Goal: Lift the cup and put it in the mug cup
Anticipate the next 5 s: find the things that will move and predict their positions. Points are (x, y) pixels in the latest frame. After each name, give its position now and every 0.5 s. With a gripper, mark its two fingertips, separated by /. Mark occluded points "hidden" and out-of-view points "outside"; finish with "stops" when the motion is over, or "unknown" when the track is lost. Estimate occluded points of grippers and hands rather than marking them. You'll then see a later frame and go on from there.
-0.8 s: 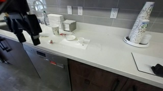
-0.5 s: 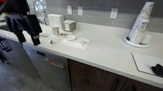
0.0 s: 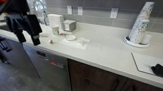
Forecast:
gripper: (38, 45)/(25, 43) (38, 44)/(25, 42) (36, 25)/(23, 24) (43, 15)/(31, 15) (46, 17)/(36, 17) (46, 18)/(36, 18) (46, 18)/(36, 19) (51, 21)/(42, 21) (54, 24)/(46, 25) (55, 26)/(47, 27) (52, 27)/(50, 27)

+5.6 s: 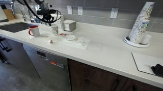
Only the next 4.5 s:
patterned paper cup: (55, 30) (44, 22) (36, 18) (32, 19) (32, 20) (33, 26) (34, 30) stops
gripper: (51, 26)/(51, 26) (41, 18)/(40, 18) (29, 13)/(29, 13) (27, 15)/(26, 15) (27, 15)/(26, 15) (27, 17)/(26, 17) (31, 14)/(23, 14) (40, 11)/(30, 11) (44, 13)/(35, 12) (44, 13)/(34, 12)

